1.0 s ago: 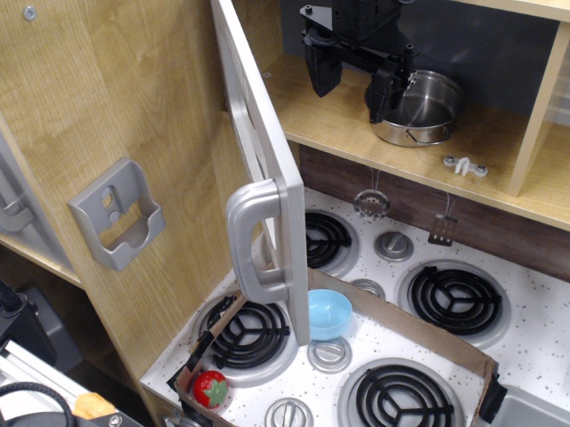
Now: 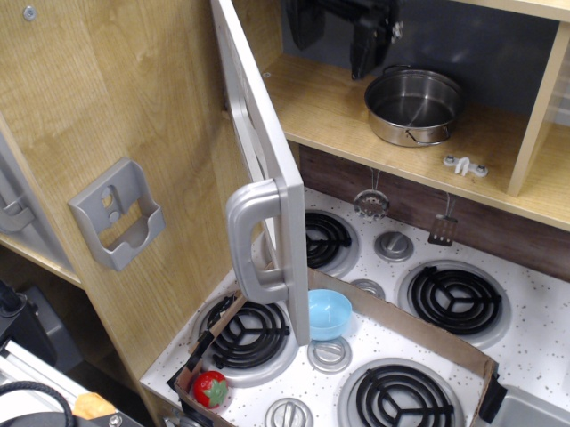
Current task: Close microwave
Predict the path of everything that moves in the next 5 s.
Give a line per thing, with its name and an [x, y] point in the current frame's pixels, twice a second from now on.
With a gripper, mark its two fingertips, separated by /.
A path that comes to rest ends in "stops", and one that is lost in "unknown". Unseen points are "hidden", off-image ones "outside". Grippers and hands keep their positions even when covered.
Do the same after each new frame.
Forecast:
gray microwave door: [256, 142] [256, 142] [256, 142] [256, 142] [273, 139] [312, 118] [362, 90] [371, 78] stops
black robot gripper: [303, 49]/[356, 78] [249, 0]/[303, 5] [194, 0]/[256, 10] [166, 82]/[234, 114] [186, 132]/[250, 162] [242, 98]/[299, 125] [305, 50]/[355, 77] [336, 34]/[385, 66] stops

